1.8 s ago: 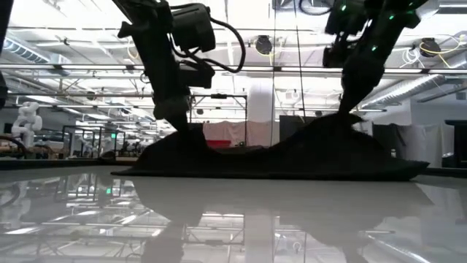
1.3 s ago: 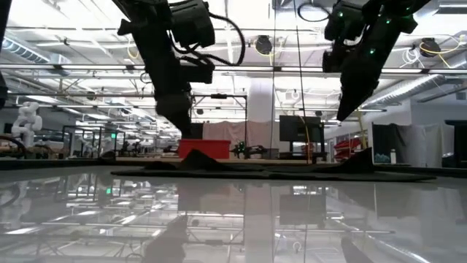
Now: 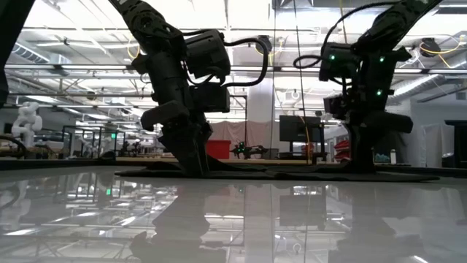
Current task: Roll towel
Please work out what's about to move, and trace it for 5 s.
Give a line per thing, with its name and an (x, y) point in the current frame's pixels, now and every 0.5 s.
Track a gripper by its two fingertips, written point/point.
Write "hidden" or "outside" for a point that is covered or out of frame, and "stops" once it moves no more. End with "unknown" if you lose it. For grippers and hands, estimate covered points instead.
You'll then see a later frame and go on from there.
dark towel: (274, 172) (275, 173) (270, 173) (260, 174) (254, 174) (254, 174) (255, 173) (258, 172) (261, 172) (272, 172) (291, 173)
robot's left gripper: (198, 187)/(190, 190) (193, 189)/(182, 193) (199, 177)/(189, 180) (196, 112)/(192, 115) (176, 156)/(170, 162) (177, 158)/(174, 164) (171, 161)/(170, 161) (161, 146)/(161, 150) (200, 158)/(199, 160) (194, 176)/(191, 180) (203, 151)/(200, 156)
robot's right gripper: (354, 160)/(352, 159) (348, 154)/(348, 154) (333, 131)/(329, 135) (333, 160)/(327, 162) (339, 181)/(333, 182) (339, 181)/(333, 183) (340, 182)/(334, 183) (339, 182)/(334, 183) (335, 147)/(331, 150) (367, 179)/(363, 182) (375, 151)/(363, 167)

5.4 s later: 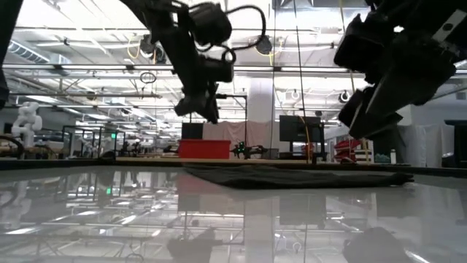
dark towel: (292, 177) (292, 177) (289, 177) (285, 178) (282, 179) (285, 179) (287, 179) (292, 179) (297, 179) (302, 180) (306, 180)
robot's left gripper: (218, 116)/(216, 121) (210, 118)/(208, 121) (207, 130)/(205, 131) (206, 174)/(203, 176) (202, 169)/(197, 173) (209, 131)/(203, 133) (208, 155)/(188, 166) (220, 182)/(199, 198) (220, 131)/(200, 141) (220, 181)/(198, 196) (215, 190)/(214, 191)
robot's right gripper: (367, 115)/(352, 132) (371, 116)/(359, 125) (367, 132)/(356, 135) (359, 179)/(348, 178) (351, 180)/(338, 184) (378, 126)/(353, 128) (413, 171)/(372, 162) (408, 172)/(375, 165) (407, 177)/(374, 168) (414, 189)/(386, 180) (398, 187)/(397, 186)

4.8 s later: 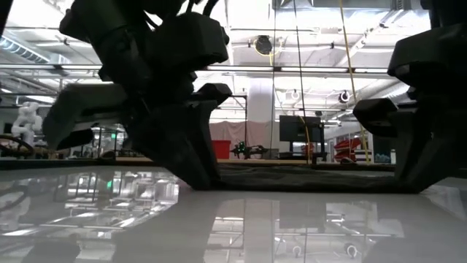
dark towel: (305, 180) (306, 180) (302, 172) (303, 170) (306, 170) (311, 171) (314, 173) (315, 172) (308, 174) (300, 176) (292, 176)
robot's left gripper: (219, 186)/(210, 192) (210, 183)/(210, 183) (200, 143)/(200, 143) (189, 163)/(189, 163) (195, 169)/(195, 169) (195, 152)/(195, 152) (203, 160)/(203, 160) (216, 164)/(216, 164) (205, 176)/(205, 176) stops
robot's right gripper: (403, 188)/(396, 187) (410, 181)/(410, 181) (424, 154)/(424, 154) (419, 162)/(419, 162) (415, 174)/(415, 174) (450, 155)/(450, 155) (425, 148)/(420, 153) (457, 99)/(431, 111) outside/(424, 96) (402, 177)/(364, 161) (365, 188)/(343, 175)

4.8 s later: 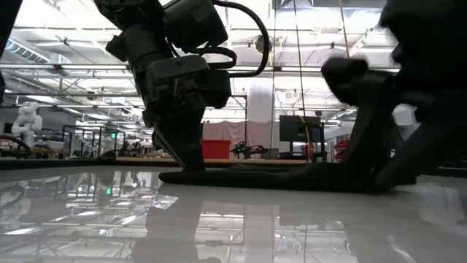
dark towel: (295, 178) (289, 175) (283, 172) (294, 169) (308, 169) (303, 169) (295, 169) (289, 170) (290, 172) (289, 173) (285, 175)
robot's left gripper: (202, 177)/(202, 177) (199, 179)/(199, 178) (192, 170)/(192, 170) (200, 125)/(191, 125) (218, 139)/(183, 147) (224, 172)/(205, 191) (190, 190)/(188, 190) (178, 183)/(178, 183) (170, 182)/(170, 182) (177, 180)/(177, 180) (179, 179)/(179, 179)
robot's right gripper: (370, 178)/(343, 164) (358, 190)/(339, 179) (357, 197)/(356, 196) (379, 173)/(379, 173) (375, 143)/(375, 143) (377, 141)/(377, 141) (370, 137)/(370, 137) (371, 164)/(371, 164) (393, 132)/(371, 145) (455, 154)/(392, 146) (424, 203)/(375, 184)

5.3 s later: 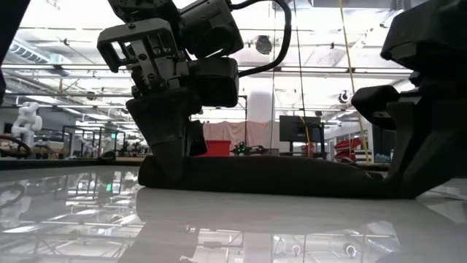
dark towel: (281, 177) (286, 174) (283, 172) (279, 172) (286, 171) (292, 171) (299, 170) (303, 169) (298, 170) (291, 173) (287, 174)
robot's left gripper: (179, 181)/(177, 177) (195, 131)/(179, 115) (203, 159)/(166, 179) (202, 163)/(167, 191) (178, 200)/(172, 200) (171, 177)/(168, 173) (166, 201)/(164, 198) (174, 197)/(172, 193) (176, 188)/(174, 183) (175, 189)/(173, 184) (197, 168)/(185, 148)
robot's right gripper: (397, 200)/(393, 198) (416, 196)/(415, 196) (402, 182)/(402, 182) (389, 174)/(389, 174) (416, 164)/(415, 164) (443, 139)/(441, 140) outside/(455, 175) outside (440, 179)/(398, 159) (413, 195)/(374, 178) (405, 208)/(388, 200)

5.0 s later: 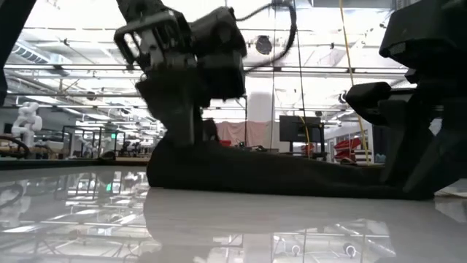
dark towel: (287, 174) (279, 175) (281, 180) (290, 175) (305, 170) (311, 165) (311, 167) (309, 171) (308, 171) (309, 166) (313, 161)
robot's left gripper: (197, 168)/(185, 148) (210, 98)/(189, 94) (194, 169)/(152, 198) (194, 194)/(174, 210) (165, 189)/(162, 188) (203, 161)/(202, 160) (198, 192)/(197, 190) (198, 189)/(196, 186) (214, 137)/(187, 118) (217, 99)/(164, 125) (221, 154)/(187, 198)
robot's right gripper: (405, 208)/(388, 200) (389, 196)/(389, 196) (392, 189)/(392, 189) (395, 142)/(395, 142) outside/(432, 121) outside/(400, 139) (437, 163)/(389, 133) (426, 193)/(421, 190) outside (432, 148)/(432, 148) (417, 125)/(417, 125)

